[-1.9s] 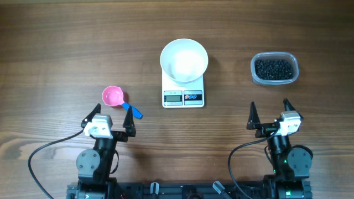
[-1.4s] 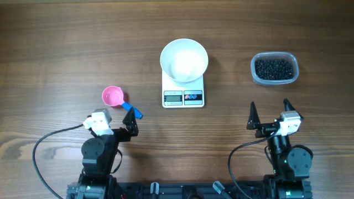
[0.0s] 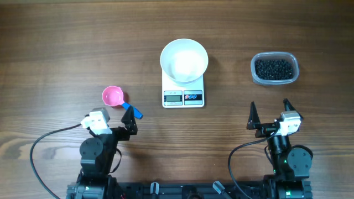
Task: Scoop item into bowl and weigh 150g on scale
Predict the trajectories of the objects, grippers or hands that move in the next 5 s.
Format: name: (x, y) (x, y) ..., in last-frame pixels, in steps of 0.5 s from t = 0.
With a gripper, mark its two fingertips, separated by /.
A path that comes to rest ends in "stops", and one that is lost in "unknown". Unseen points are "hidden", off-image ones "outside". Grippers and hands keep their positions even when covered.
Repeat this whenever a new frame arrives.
robot's left gripper: (106, 110)/(131, 107) (96, 106)/(123, 102) (84, 91)/(114, 83) (116, 90)/(142, 84) (95, 112)/(113, 89) (100, 111)/(112, 91) (105, 110)/(114, 94) (110, 109)/(113, 103) (114, 103)/(114, 103) (114, 110)/(114, 109) (116, 118)/(113, 109)

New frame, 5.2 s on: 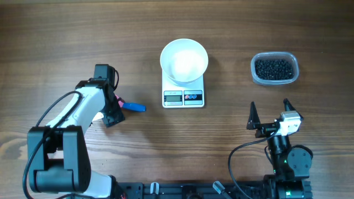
pink scoop with blue handle: (119, 103) (119, 103) (121, 104) (121, 104) (121, 104) (121, 104) (121, 104) (121, 104) (121, 103) (122, 100) (122, 96)
robot's left gripper: (117, 122)/(111, 108) (116, 118)/(109, 97) (104, 119)/(114, 94) (99, 124)/(114, 100) (97, 124)/(113, 101) (96, 124)/(110, 103) (98, 122)/(110, 103) (101, 117)/(111, 103) (106, 110)/(108, 108) (110, 109)/(110, 109) (107, 106)/(107, 106)

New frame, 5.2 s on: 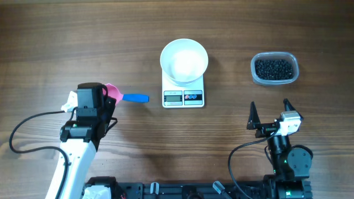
pink scoop with blue handle: (122, 95) (123, 93) (119, 77) (115, 66) (117, 66) (121, 70) (125, 72) (129, 75) (144, 83) (156, 91) (163, 100)
robot's left gripper: (107, 104)/(107, 104) (109, 102)/(109, 102) (109, 88)/(109, 87) (101, 72)/(101, 72) (110, 74)/(110, 74) (112, 77)/(112, 77) (112, 78)/(112, 78) (120, 83)/(120, 83) (140, 90)/(140, 90) (148, 102)/(148, 102) (158, 109)/(158, 109)
robot's right gripper: (253, 102)/(284, 99) (253, 102)/(284, 99) (253, 102)/(284, 99) (253, 102)/(284, 99) (253, 102)/(284, 100) (260, 98)/(259, 106) (246, 103)/(261, 109) (239, 108)/(255, 110) (236, 104)/(253, 104) (202, 112)/(215, 103) (175, 114)/(186, 108)

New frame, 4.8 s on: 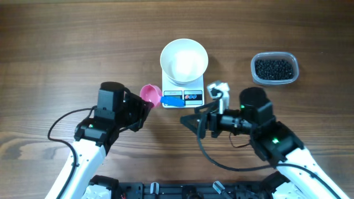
pink scoop with blue handle: (159, 97) (170, 105) (173, 104) (175, 103) (177, 104) (177, 105) (176, 105) (176, 106) (176, 106) (183, 105) (199, 101)
robot's left gripper: (151, 105)/(151, 105) (162, 111)/(162, 111) (163, 111)/(163, 111) (166, 109)/(166, 109) (169, 110)/(169, 110) (168, 109)/(168, 109) (167, 111)/(167, 111) (167, 112)/(167, 112) (167, 112)/(167, 112) (167, 112)/(167, 112) (165, 117)/(169, 108)
robot's right gripper: (181, 119)/(194, 110) (176, 111)/(184, 107) (178, 109)/(185, 107) (180, 107)/(186, 106) (180, 108)/(184, 108) (182, 110)/(184, 110) stops

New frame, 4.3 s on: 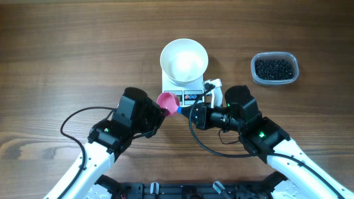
pink scoop with blue handle: (176, 107) (193, 103) (210, 99) (233, 101) (265, 112) (294, 117) (311, 104) (314, 96) (301, 86) (278, 78) (272, 79)
robot's left gripper: (167, 112)/(167, 112) (166, 113)/(167, 112) (162, 120)/(172, 100) (141, 107)/(155, 89) (138, 96)/(159, 87) (129, 80)/(155, 74) (133, 76)/(157, 72) (142, 60)/(167, 62) (159, 76)/(185, 83) (186, 93)/(186, 94) (187, 103)/(187, 103)
robot's right gripper: (183, 110)/(183, 110) (182, 111)/(183, 111) (189, 108)/(189, 108) (252, 103)/(253, 103) (266, 116)/(267, 116) (294, 130)/(294, 130) (305, 118)/(305, 118) (320, 105)/(320, 105) (292, 92)/(292, 93) (282, 85)/(283, 85) (271, 82)/(271, 82)

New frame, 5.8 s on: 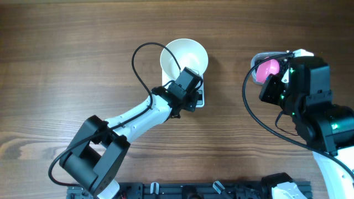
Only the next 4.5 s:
pink scoop with blue handle: (268, 77) (268, 75) (268, 74) (268, 74) (268, 73) (268, 71) (268, 67) stops
robot's left gripper: (189, 96)/(189, 96) (190, 97)/(190, 97) (189, 96)/(189, 96) (190, 96)/(190, 96) (188, 97)/(189, 97) (183, 79)/(191, 82) (120, 84)/(151, 86) (110, 79)/(139, 101) (115, 83)/(141, 104) (115, 83)/(141, 104)
robot's right gripper: (270, 79)/(271, 80) (270, 78)/(271, 78) (270, 78)/(271, 78) (270, 77)/(271, 77) (270, 77)/(271, 77) (270, 75)/(271, 75) (270, 70)/(271, 70) stops

